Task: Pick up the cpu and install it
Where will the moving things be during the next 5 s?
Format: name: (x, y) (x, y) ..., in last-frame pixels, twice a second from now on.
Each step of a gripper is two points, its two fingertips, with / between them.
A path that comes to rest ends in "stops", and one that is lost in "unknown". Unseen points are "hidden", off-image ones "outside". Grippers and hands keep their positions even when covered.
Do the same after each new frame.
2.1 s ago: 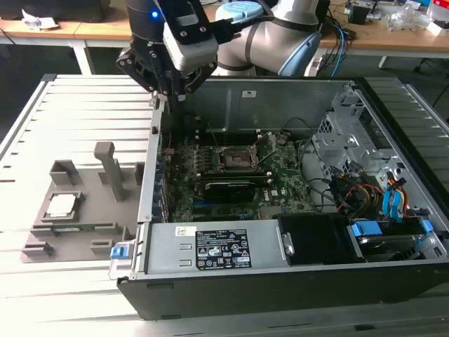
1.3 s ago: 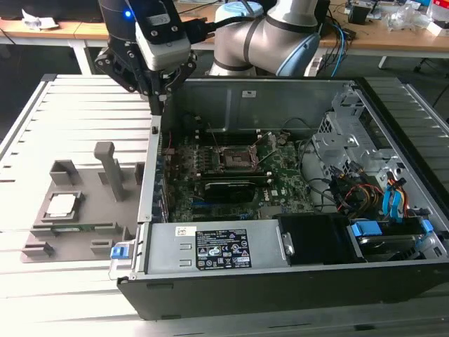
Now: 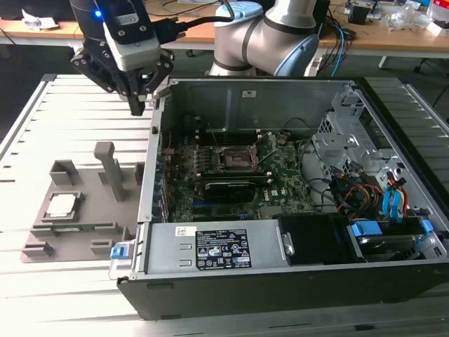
gripper: (138, 116)/(138, 116) (132, 116)/(131, 116) (123, 117)/(123, 117) (114, 117)/(114, 117) (100, 117)/(99, 117) (93, 118)/(92, 118) (81, 119)/(80, 119) (67, 122)/(67, 122) (57, 126)/(56, 126) (40, 129)/(40, 129) (28, 130)/(28, 130)

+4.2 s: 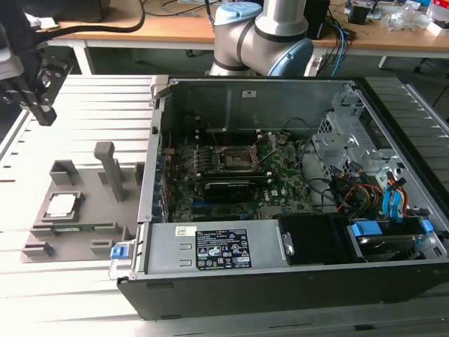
gripper: (53, 127)/(52, 127) (35, 129)/(35, 129) (26, 130)/(26, 130) (26, 130)/(26, 130) (26, 130)/(25, 130) (28, 131)/(23, 130) (39, 130)/(11, 129) (41, 132)/(4, 133) (42, 135)/(5, 136) (44, 137)/(7, 138) (45, 140)/(9, 141)

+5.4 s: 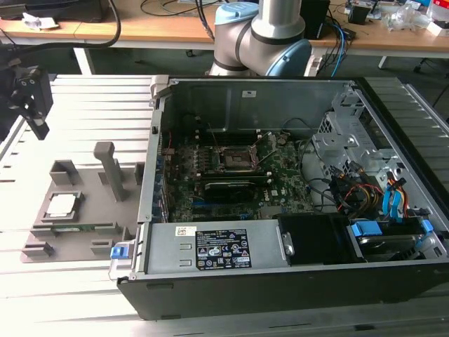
gripper: (46, 141)/(10, 142) (47, 143)/(11, 144) (48, 144)/(12, 145) (49, 146)/(14, 148) (50, 148)/(15, 150) (51, 150)/(16, 151) (52, 152)/(18, 153) (53, 153)/(19, 155) (54, 155)/(20, 156) (55, 157)/(21, 158) (56, 161)/(23, 163)

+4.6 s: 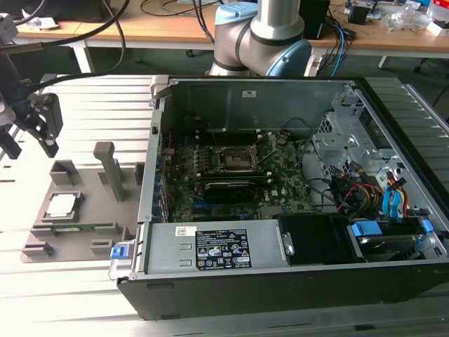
gripper: (55, 157)/(22, 159) (56, 162)/(23, 163) (58, 165)/(25, 168) (60, 168)/(27, 171) (61, 170)/(29, 173) (62, 171)/(30, 174) (63, 174)/(32, 177) (64, 176)/(33, 179) (65, 177)/(34, 180) (66, 179)/(35, 182) (67, 181)/(37, 184)

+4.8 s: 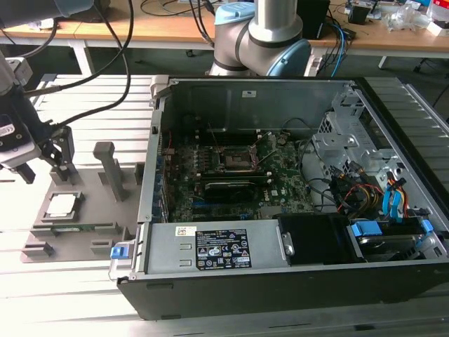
gripper: (67, 180)/(36, 183) (68, 182)/(37, 185) (69, 184)/(39, 187) (70, 185)/(40, 188) (72, 189)/(42, 192) (70, 192)/(41, 195) (72, 199)/(44, 201) (75, 203)/(47, 205) (74, 204)/(46, 206) (77, 207)/(49, 209) (78, 207)/(51, 209)

